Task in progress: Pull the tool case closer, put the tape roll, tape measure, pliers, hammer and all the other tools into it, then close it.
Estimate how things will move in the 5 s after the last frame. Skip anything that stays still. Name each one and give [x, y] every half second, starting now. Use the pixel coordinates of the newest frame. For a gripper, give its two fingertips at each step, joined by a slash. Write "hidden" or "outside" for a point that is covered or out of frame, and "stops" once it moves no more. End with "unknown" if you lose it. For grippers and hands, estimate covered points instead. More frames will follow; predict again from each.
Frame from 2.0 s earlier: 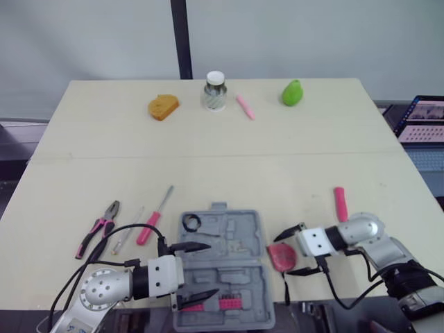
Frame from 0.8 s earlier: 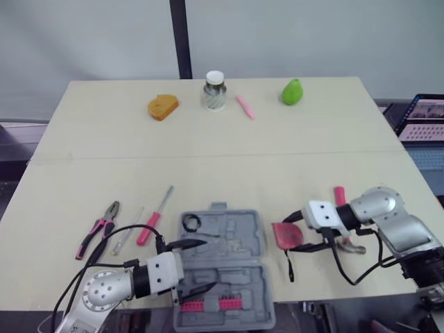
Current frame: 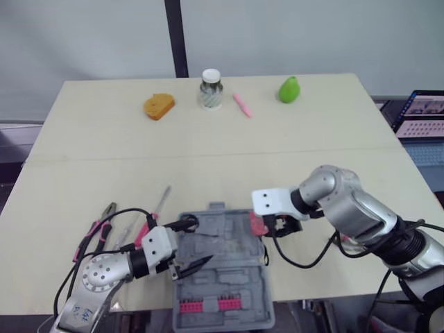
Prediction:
pink tape measure: [264, 222] [249, 222] [243, 221] [242, 222] [242, 222] [242, 223] [242, 223] [242, 223] [242, 223] [241, 224] [237, 226]
pink and black pliers: [96, 232] [94, 234] [94, 234] [94, 234] [94, 234] [94, 234] [94, 234] [94, 234] [94, 234] [94, 236] [90, 241]
left gripper: [197, 222]/[214, 255] [201, 220]/[217, 254] [203, 222]/[217, 257] [203, 224]/[216, 260] [203, 225]/[216, 261] [203, 225]/[216, 260] [202, 225]/[215, 260] [201, 226]/[214, 261] [200, 226]/[213, 262] stops
right gripper: [259, 210]/[263, 234] [245, 211]/[248, 233] [239, 210]/[242, 233] [238, 211]/[241, 234] [236, 207]/[239, 237] [237, 202]/[239, 229] [238, 203]/[238, 220] [236, 212]/[237, 222] [235, 218]/[236, 223] [234, 219]/[235, 223] [230, 221]/[230, 225]

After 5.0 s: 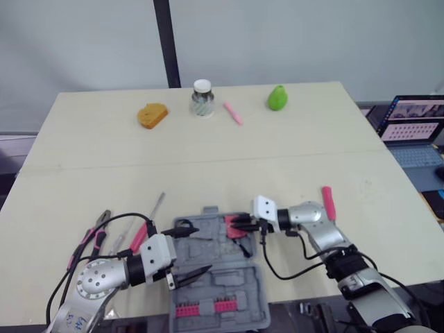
pink and black pliers: [90, 241] [89, 244] [87, 246] [86, 247] [85, 248] [85, 248] [85, 248] [85, 248] [85, 248] [87, 246] [98, 232]
left gripper: [200, 230]/[212, 265] [131, 230]/[151, 257] [62, 230]/[89, 249] [19, 236]/[49, 248] [19, 238]/[50, 250] [28, 239]/[60, 250] [52, 239]/[83, 247] [76, 239]/[105, 245] [73, 243]/[101, 248] [74, 239]/[101, 245] [91, 224]/[112, 233]
right gripper: [230, 221]/[230, 225] [293, 219]/[285, 227] [356, 217]/[339, 228] [394, 213]/[373, 224] [383, 203]/[363, 216] [350, 192]/[334, 211] [284, 180]/[276, 208] [217, 169]/[219, 205] stops

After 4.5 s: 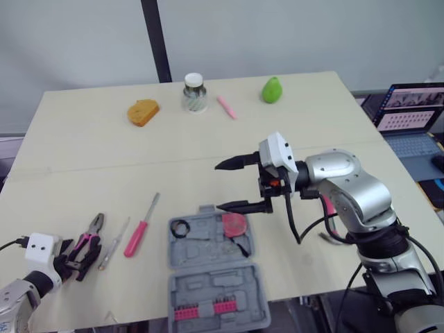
pink and black pliers: [87, 246] [98, 232] [110, 218] [127, 207] [165, 206] [188, 206] [188, 206] [188, 206] [195, 208] [208, 219] [207, 243]
left gripper: [74, 239]/[101, 245] [91, 224]/[112, 233] [109, 210]/[123, 222] [130, 197]/[139, 213] [169, 195]/[174, 213] [192, 194]/[196, 214] [194, 194]/[198, 216] [193, 190]/[198, 218] [183, 188]/[189, 221] [148, 215]/[160, 250] [125, 261]/[138, 300]
right gripper: [214, 169]/[216, 207] [216, 170]/[219, 208] [218, 172]/[222, 210] [218, 174]/[223, 211] [211, 180]/[216, 214] [207, 188]/[211, 213] [207, 198]/[209, 206] [207, 198]/[209, 206] [213, 200]/[214, 207] [226, 210]/[228, 218] [228, 236]/[230, 244]

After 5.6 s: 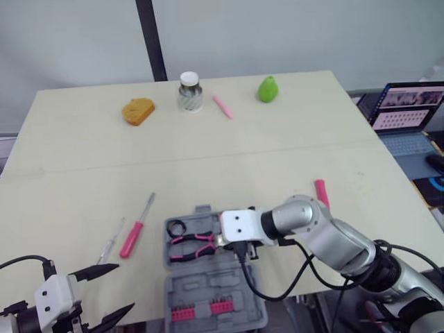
left gripper: [119, 265]/[135, 303] [119, 265]/[136, 302] [119, 265]/[136, 302] [120, 264]/[136, 301] [122, 264]/[138, 301] [123, 264]/[139, 301] [123, 264]/[139, 301] [122, 265]/[138, 301] [122, 264]/[138, 299] [124, 261]/[140, 297] [135, 257]/[151, 293]
right gripper: [221, 239]/[222, 247] [219, 240]/[220, 248] [217, 242]/[219, 250] [216, 242]/[217, 251] [216, 240]/[217, 248] [216, 239]/[217, 247] [215, 240]/[217, 249] [214, 242]/[216, 250] [213, 240]/[215, 253] [212, 231]/[216, 258] [190, 230]/[193, 242]

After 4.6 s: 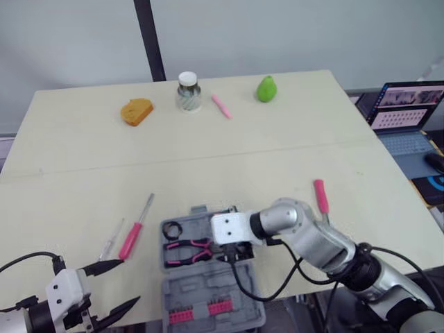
pink tape measure: [225, 224] [225, 224] [225, 224] [225, 224] [225, 224] [225, 224] [225, 224] [225, 224] [230, 224] [235, 224] [240, 223]
pink and black pliers: [198, 252] [198, 252] [198, 252] [198, 252] [198, 252] [198, 252] [197, 252] [197, 252] [200, 251] [205, 249] [209, 247]
grey tool case: [210, 268] [210, 268] [210, 268] [210, 268] [210, 268] [210, 268] [210, 268] [210, 268] [212, 268] [216, 268] [219, 268]
black tape roll: [172, 230] [172, 230] [172, 230] [172, 230] [172, 230] [172, 230] [172, 230] [172, 230] [176, 229] [181, 227] [186, 225]
left gripper: [125, 261]/[141, 296] [137, 256]/[153, 292] [143, 255]/[159, 290] [143, 247]/[159, 281] [141, 238]/[158, 271] [131, 231]/[149, 260] [85, 230]/[110, 251] [40, 228]/[72, 243] [35, 226]/[68, 239] [41, 224]/[73, 237] [47, 221]/[78, 236]
right gripper: [212, 230]/[216, 259] [184, 230]/[187, 237] [180, 239]/[182, 242] [188, 234]/[189, 237] [197, 225]/[198, 228] [217, 217]/[217, 220] [283, 212]/[274, 219] [348, 208]/[331, 218] [362, 207]/[342, 218] stops

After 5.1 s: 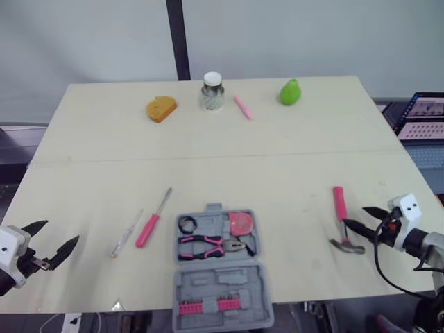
pink tape measure: [241, 223] [243, 224] [246, 221] [250, 218] [254, 212] [257, 205] [256, 201] stops
pink and black pliers: [210, 247] [211, 247] [214, 242] [217, 237] [222, 229] [226, 221] [226, 219] stops
grey tool case: [220, 268] [222, 268] [224, 264] [225, 259] [229, 251] [233, 242] [233, 238] stops
black tape roll: [187, 225] [189, 224] [193, 219] [197, 214] [202, 207] [206, 200] [206, 198] stops
left gripper: [48, 221]/[79, 235] [141, 244]/[150, 258] [160, 245]/[166, 255] [178, 246]/[181, 251] [192, 241]/[194, 244] [197, 233]/[199, 235] [197, 231]/[199, 232] [198, 227]/[199, 228] stops
right gripper: [362, 208]/[342, 219] [289, 223]/[285, 234] [279, 233]/[276, 241] [269, 244]/[267, 248] [265, 246]/[264, 248] [268, 237]/[267, 239] [268, 232]/[266, 234] [267, 228]/[266, 230] stops

